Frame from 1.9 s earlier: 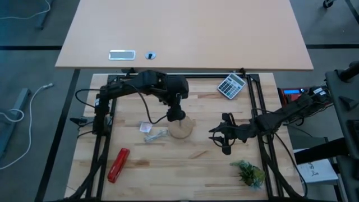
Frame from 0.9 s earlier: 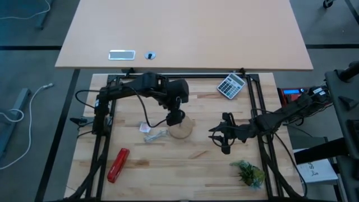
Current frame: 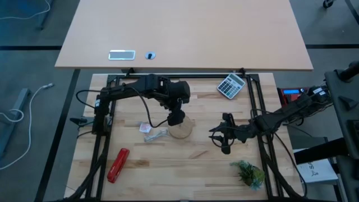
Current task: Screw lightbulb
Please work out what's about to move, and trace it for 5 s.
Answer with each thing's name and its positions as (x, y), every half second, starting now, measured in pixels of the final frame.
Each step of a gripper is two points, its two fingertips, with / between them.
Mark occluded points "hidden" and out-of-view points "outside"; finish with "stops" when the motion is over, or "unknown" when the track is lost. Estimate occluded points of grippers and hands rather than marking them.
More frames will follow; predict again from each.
robot's left gripper: (178, 104)/(180, 114) (179, 104)/(182, 115) (180, 104)/(182, 115) (185, 103)/(187, 113) (185, 101)/(188, 112) (186, 99)/(188, 111) (174, 95)/(175, 108) (162, 101)/(164, 113) (161, 111)/(163, 121) (162, 108)/(165, 118) (163, 109)/(166, 119)
robot's right gripper: (209, 137)/(209, 132) (209, 137)/(210, 132) (210, 137)/(210, 132) (209, 137)/(210, 132) (209, 137)/(209, 131) (209, 137)/(210, 131) (207, 133)/(207, 127) (204, 126)/(205, 121) (203, 125)/(204, 120) (201, 116)/(203, 110) (197, 117)/(199, 112)

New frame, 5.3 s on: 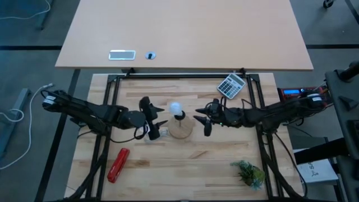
robot's left gripper: (164, 110)/(167, 120) (168, 109)/(171, 119) (172, 112)/(175, 122) (172, 110)/(175, 120) (172, 108)/(175, 118) (176, 104)/(181, 118) (176, 102)/(181, 115) (175, 101)/(180, 112) (174, 101)/(179, 113) (172, 104)/(176, 117) (178, 104)/(182, 118)
robot's right gripper: (193, 116)/(195, 111) (183, 113)/(185, 107) (175, 116)/(176, 110) (175, 117)/(177, 110) (175, 116)/(176, 110) (175, 117)/(177, 110) (176, 116)/(177, 110) (178, 118)/(180, 112) stops

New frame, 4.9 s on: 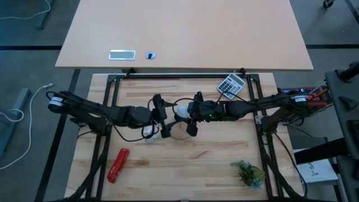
robot's left gripper: (178, 105)/(182, 119) (178, 101)/(182, 114) (178, 103)/(182, 116) (180, 106)/(183, 118) (180, 105)/(183, 117) (172, 102)/(175, 116) (169, 103)/(172, 116) (170, 107)/(174, 119) stops
robot's right gripper: (179, 119)/(180, 112) (182, 122)/(183, 115) (185, 122)/(187, 116) (185, 122)/(187, 116) (189, 120)/(190, 116) (189, 118)/(189, 115) (186, 108)/(186, 108) (185, 109)/(185, 109) (184, 112)/(184, 112) stops

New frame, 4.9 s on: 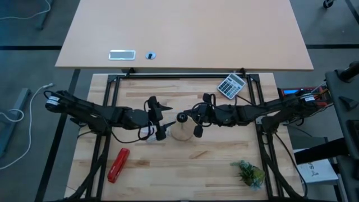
white lightbulb: hidden hidden (144, 122) hidden hidden hidden (153, 117) (161, 127) (167, 137) (169, 140) (171, 142)
robot's left gripper: (172, 109)/(176, 121) (145, 116)/(149, 125) (138, 119)/(146, 128) (137, 120)/(146, 128) (140, 123)/(147, 131) (144, 120)/(149, 128) (151, 114)/(156, 123) (159, 126)/(162, 136) (164, 133)/(167, 144) (166, 136)/(169, 147) (166, 137)/(168, 149)
robot's right gripper: (184, 112)/(184, 112) (188, 116)/(188, 116) (188, 118)/(188, 118) (187, 118)/(187, 118) (187, 118)/(187, 118) (188, 119)/(188, 119) (188, 126)/(188, 126) (189, 133)/(189, 133) (178, 144)/(177, 136) stops

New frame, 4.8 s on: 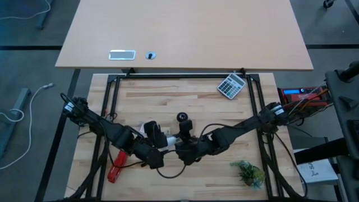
white lightbulb: (171, 142) (171, 143) (171, 143) (173, 143) (182, 145) (189, 148) stops
robot's left gripper: (166, 137)/(168, 149) (167, 137)/(169, 150) (167, 137)/(169, 150) (168, 136)/(169, 151) (166, 140)/(167, 154) (174, 145)/(174, 160) (182, 144)/(182, 162) (185, 144)/(185, 162) (189, 141)/(190, 159) (190, 141)/(190, 157) (190, 142)/(190, 156)
robot's right gripper: (175, 143)/(174, 135) (176, 142)/(175, 137) (177, 142)/(177, 137) (179, 143)/(179, 138) (189, 145)/(189, 141) (192, 151)/(193, 146) (191, 154)/(191, 149) (189, 153)/(189, 148) stops

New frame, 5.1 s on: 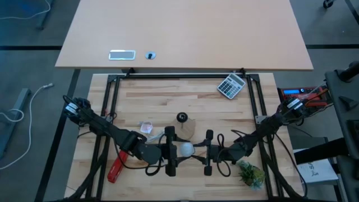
white lightbulb: (189, 150) (183, 137) (182, 126) (181, 115) (181, 111) stops
robot's left gripper: (190, 142)/(190, 156) (185, 132)/(186, 146) (183, 108)/(184, 120) (183, 103)/(183, 115) (183, 105)/(184, 117) (183, 105)/(184, 118) (181, 105)/(182, 119) (183, 105)/(184, 118) (186, 105)/(187, 118) (186, 102)/(187, 116) (167, 100)/(170, 113)
robot's right gripper: (188, 154)/(189, 146) (189, 150)/(190, 144) (189, 150)/(190, 144) (189, 150)/(190, 144) (189, 150)/(190, 144) (189, 150)/(190, 144) (189, 150)/(190, 144) (189, 149)/(190, 143) (189, 149)/(190, 143) (189, 148)/(190, 143) (189, 144)/(191, 139)

